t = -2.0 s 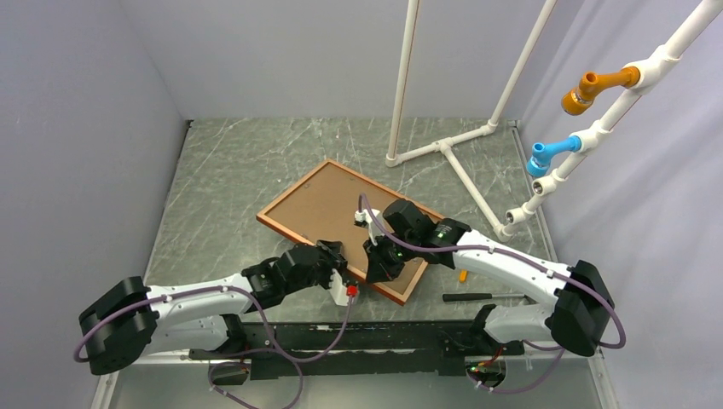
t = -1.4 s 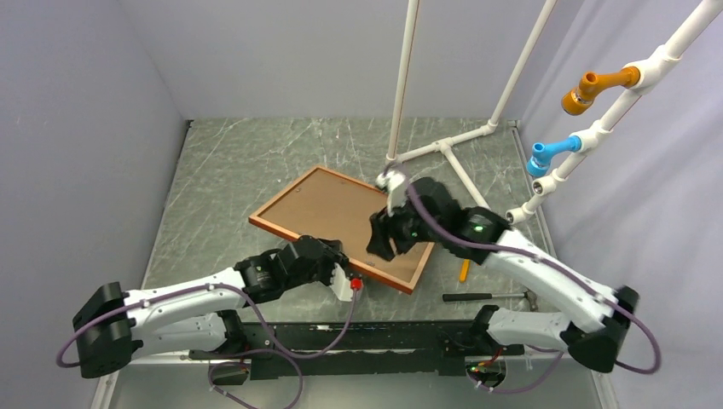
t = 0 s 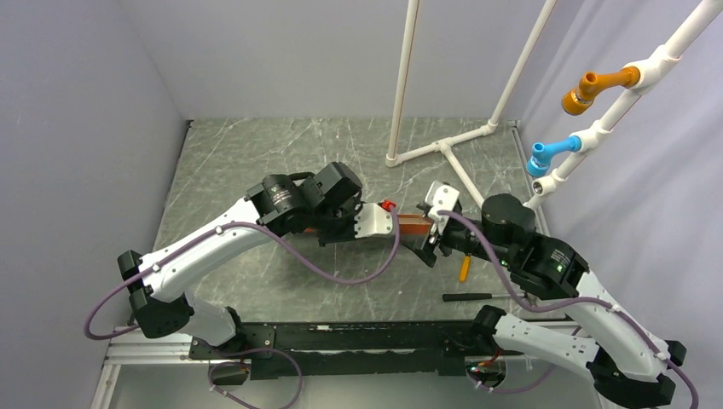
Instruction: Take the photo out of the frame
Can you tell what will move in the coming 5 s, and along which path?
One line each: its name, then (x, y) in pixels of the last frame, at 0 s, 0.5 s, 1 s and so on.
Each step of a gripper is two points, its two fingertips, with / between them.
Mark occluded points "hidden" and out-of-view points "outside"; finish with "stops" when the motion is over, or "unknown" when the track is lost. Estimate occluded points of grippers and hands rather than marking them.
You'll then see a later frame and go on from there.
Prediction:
reddish-brown wooden picture frame: (346, 226) (346, 225) (346, 223) (346, 221) (347, 219) (347, 235) (347, 238) (341, 236) (345, 240) (351, 245) (355, 250)
mountain landscape photo: hidden hidden hidden hidden hidden (347, 236) (347, 240) (341, 237) (345, 241) (351, 246) (355, 250)
robot's left gripper: (346, 229)/(346, 237) (347, 226)/(347, 235) (345, 221)/(345, 236) (332, 213)/(332, 246) (331, 207)/(332, 228) (336, 206)/(340, 229) (332, 193)/(338, 211) (319, 192)/(327, 203) (322, 200)/(331, 206) (330, 204)/(338, 208) (320, 176)/(340, 187)
robot's right gripper: (400, 240)/(415, 208) (396, 231)/(399, 213) (395, 229)/(396, 224) (399, 229)/(399, 223) (398, 240)/(403, 205) (441, 187)/(480, 153) (433, 187)/(473, 161) (413, 216)/(449, 211) (403, 234)/(436, 233) (402, 240)/(434, 240) (401, 247)/(434, 247)

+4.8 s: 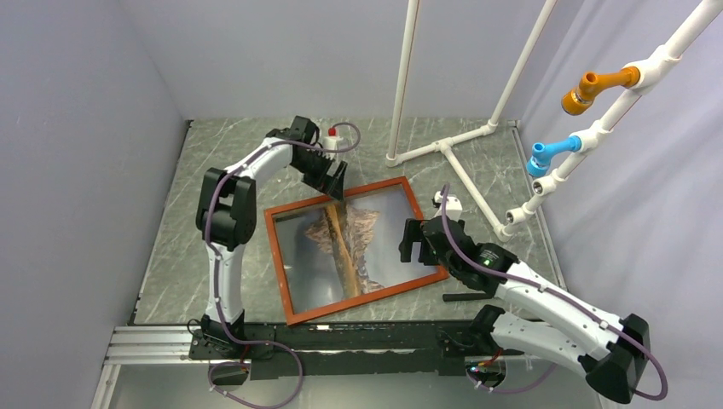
reddish-brown wooden picture frame: (355, 249) (355, 250) (355, 250) (355, 250) (355, 250) (355, 250) (354, 246) (332, 226) (296, 200) (275, 172) (270, 167)
robot's left gripper: (326, 192)/(344, 200) (281, 155)/(311, 166) (257, 249)/(285, 247) (264, 264)/(287, 255) (270, 267)/(289, 259) (277, 265)/(284, 262) (274, 264)/(281, 262) (257, 252)/(264, 250) (213, 214)/(219, 211) (198, 185)/(204, 182) (200, 181)/(205, 178)
robot's right gripper: (401, 246)/(434, 246) (398, 242)/(431, 244) (424, 228)/(455, 237) (420, 230)/(441, 232) (418, 233)/(431, 233) (420, 232)/(427, 231) (420, 225)/(427, 224) (410, 214)/(417, 212) (364, 182)/(370, 181) (336, 156)/(341, 155) (330, 150)/(336, 149)

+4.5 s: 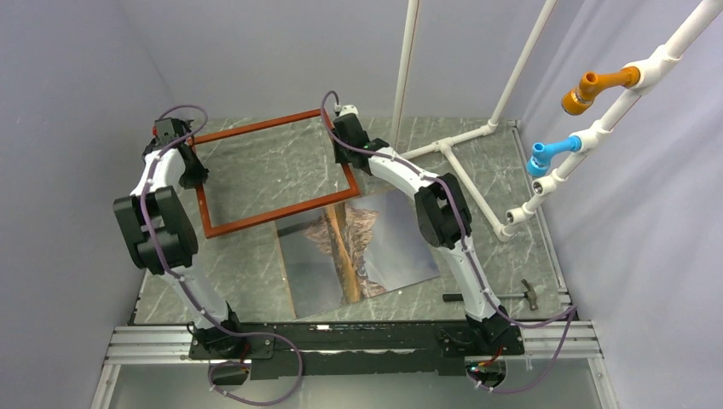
robot's left gripper: (198, 185)/(204, 182) (200, 181)/(205, 178) (187, 174)/(206, 160) (210, 171)/(233, 158) (288, 236)/(306, 236) (317, 263)/(336, 268) (323, 258)/(344, 263) (311, 254)/(335, 258) (309, 260)/(333, 263) (310, 259)/(334, 261) (344, 257)/(367, 276)
robot's right gripper: (335, 156)/(341, 155) (330, 150)/(335, 149) (321, 151)/(337, 150) (343, 166)/(369, 162) (396, 255)/(423, 256) (425, 242)/(451, 255) (430, 256)/(453, 271) (424, 259)/(444, 272) stops

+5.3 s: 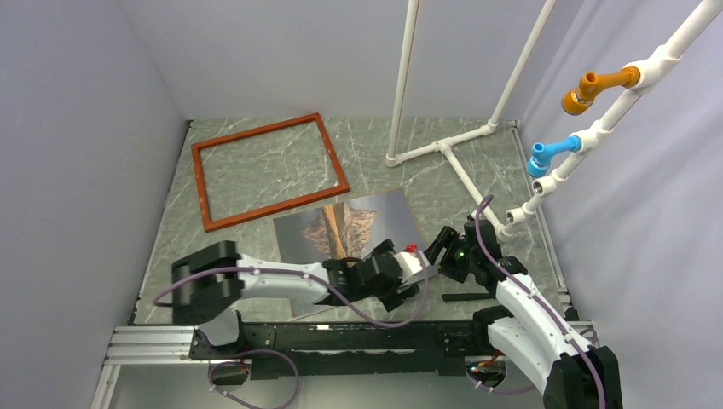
robot's left gripper: (386, 262)/(403, 291) (388, 258)/(403, 286) (387, 256)/(403, 284) (387, 253)/(404, 281) (388, 251)/(403, 277) (384, 251)/(401, 276) (376, 251)/(397, 276) (351, 248)/(375, 263) stops

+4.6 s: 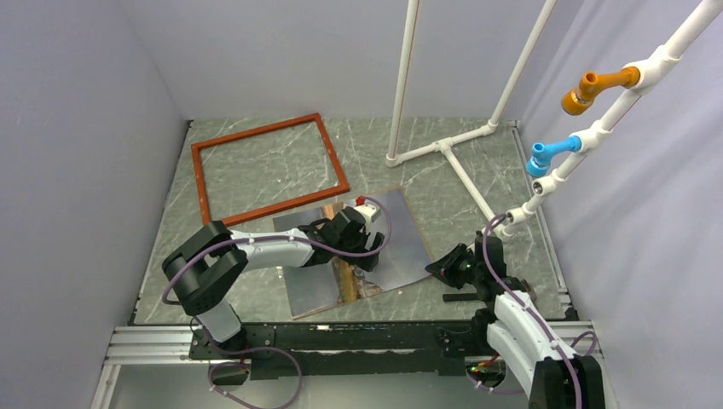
mountain landscape photo: (354, 250) (355, 251) (356, 252) (358, 253) (358, 253) (358, 253) (359, 253) (365, 252) (393, 250) (446, 239) (443, 232)
robot's left gripper: (353, 250)/(377, 262) (353, 251)/(378, 264) (352, 244)/(377, 257) (344, 235)/(370, 248) (278, 234)/(303, 226) (272, 230)/(292, 218) (277, 225)/(296, 213) (277, 222)/(297, 210) stops
robot's right gripper: (427, 267)/(429, 269) (430, 267)/(430, 267) (434, 265)/(434, 265) (436, 265)/(436, 265) (435, 265)/(435, 266) (435, 265)/(435, 265) (435, 265)/(435, 265) (437, 256)/(437, 256) (447, 251)/(447, 251) (473, 223)/(473, 223) (466, 200)/(466, 200)

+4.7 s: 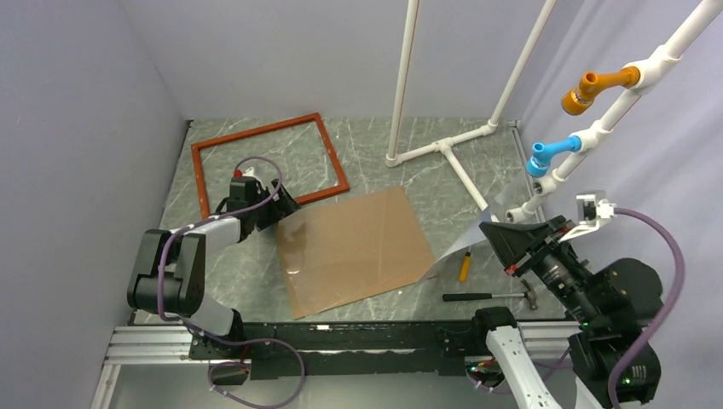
mountain landscape photo: (472, 234) (415, 230) (357, 226) (315, 204) (329, 230) (347, 238) (352, 244) (354, 245) stops
robot's left gripper: (278, 219)/(299, 207) (275, 210)/(299, 199) (250, 195)/(279, 188) (233, 187)/(266, 181) (252, 215)/(282, 209) (262, 239)/(288, 229) (267, 245)/(292, 233) (271, 244)/(294, 231) (273, 248)/(295, 235) (277, 246)/(298, 233) (278, 244)/(300, 231)
robot's right gripper: (482, 220)/(482, 220) (445, 172)/(446, 172) (345, 176)/(345, 176) (347, 159)/(347, 159) (405, 228)/(405, 228) (426, 237)/(426, 237) (430, 249)/(430, 249) (418, 239)/(444, 248) (407, 231)/(434, 235) (404, 235)/(430, 238) (407, 244)/(432, 248)

